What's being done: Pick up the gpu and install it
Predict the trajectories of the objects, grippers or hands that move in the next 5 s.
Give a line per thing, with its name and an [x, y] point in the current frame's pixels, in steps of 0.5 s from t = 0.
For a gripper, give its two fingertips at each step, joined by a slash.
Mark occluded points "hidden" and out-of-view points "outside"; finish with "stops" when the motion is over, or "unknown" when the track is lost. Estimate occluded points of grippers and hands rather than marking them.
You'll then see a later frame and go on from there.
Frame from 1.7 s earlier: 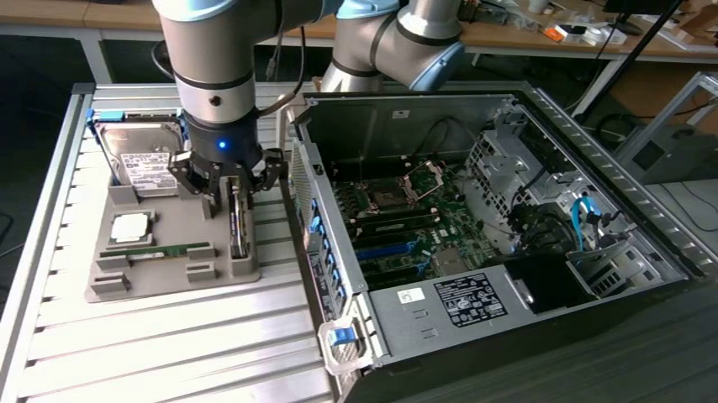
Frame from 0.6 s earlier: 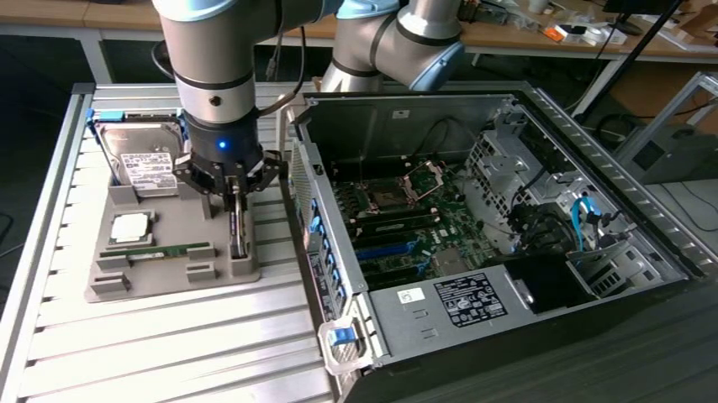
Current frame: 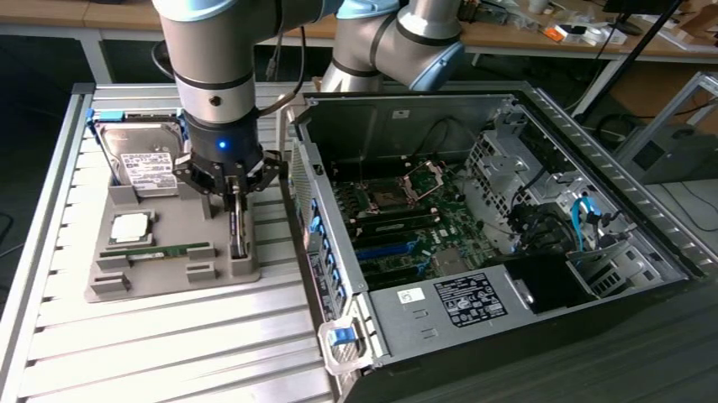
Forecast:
graphics card: [238, 222] [238, 222] [237, 221] [237, 221] [236, 217] [236, 214] [235, 212] [234, 209] [234, 206] [233, 203] [233, 199]
gripper: [241, 204]/[228, 205] [241, 204]/[228, 205] [241, 204]/[228, 205] [240, 202]/[228, 203] [240, 199]/[228, 200] [240, 196]/[227, 197] [240, 194]/[227, 195] [240, 191]/[227, 192] [239, 188]/[226, 188] [239, 185]/[226, 186] [239, 182]/[226, 183]

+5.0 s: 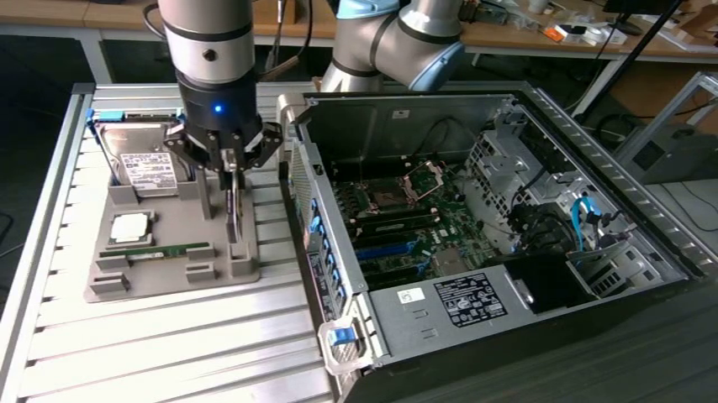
graphics card: [233, 199] [233, 196] [232, 192] [231, 188] [231, 185] [231, 181] [230, 176] [230, 172] [229, 168] [228, 163] [228, 159]
gripper: [239, 182]/[226, 183] [239, 179]/[225, 180] [238, 176]/[225, 177] [238, 172]/[224, 172] [238, 168]/[224, 169] [238, 164]/[224, 165] [237, 160]/[223, 160] [237, 156]/[223, 156] [237, 152]/[222, 152] [236, 148]/[222, 148] [236, 145]/[221, 145]

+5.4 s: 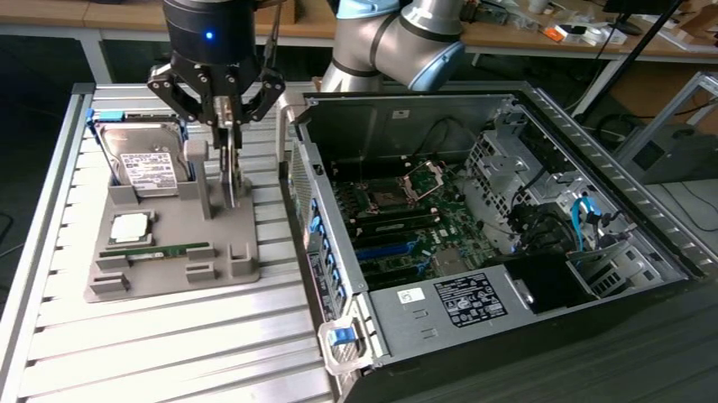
graphics card: [228, 156] [227, 151] [227, 145] [227, 140] [227, 135] [226, 128] [225, 120] [224, 112] [223, 105] stops
gripper: [236, 141]/[221, 141] [236, 137]/[220, 138] [235, 133]/[220, 134] [235, 127]/[219, 128] [234, 122]/[219, 122] [234, 113]/[218, 113] [233, 107]/[217, 107] [233, 102]/[216, 102] [232, 95]/[216, 95] stops

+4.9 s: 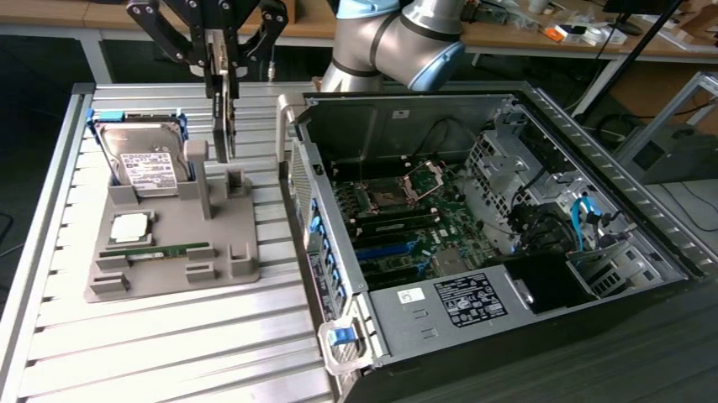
graphics card: [223, 100] [229, 102] [239, 104] [256, 105] [272, 106] [287, 107] [302, 108] [312, 109] [323, 111] [331, 114] [338, 118]
gripper: [232, 91]/[215, 91] [235, 93]/[218, 93] [248, 95]/[231, 95] [265, 95]/[249, 95] [281, 95]/[265, 95] [295, 95]/[279, 95] [307, 95]/[292, 95] [318, 96]/[303, 95] [327, 97]/[313, 96] [335, 98]/[321, 98] [341, 102]/[326, 102]

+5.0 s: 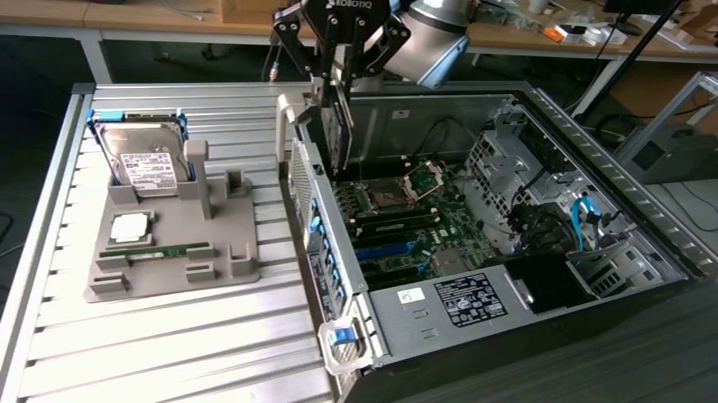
graphics card: [338, 118] [347, 121] [356, 124] [366, 127] [375, 130] [385, 133] [396, 137] [407, 141] [414, 144] [422, 146] [431, 149]
gripper: [341, 102]/[326, 102] [348, 106]/[333, 106] [358, 110]/[343, 110] [368, 113]/[354, 113] [378, 115]/[363, 115] [389, 118]/[375, 118] [398, 121]/[384, 121] [409, 124]/[395, 124] [417, 127]/[404, 127] [424, 129]/[411, 130] [434, 132]/[421, 132]

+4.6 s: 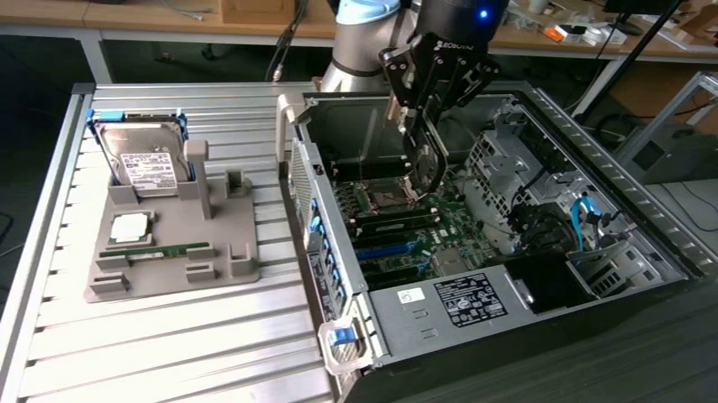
graphics card: [423, 147] [433, 149] [442, 152] [450, 154] [456, 157] [459, 162] [460, 167] [461, 171] [462, 174] [464, 178] [466, 181]
gripper: [426, 130]/[413, 130] [436, 132]/[423, 132] [445, 134]/[433, 134] [453, 137]/[441, 137] [459, 141]/[447, 141] [462, 146]/[450, 146] [462, 151]/[451, 151] [463, 155]/[451, 155] [462, 159]/[451, 159] [464, 163]/[453, 163] [469, 164]/[458, 165]

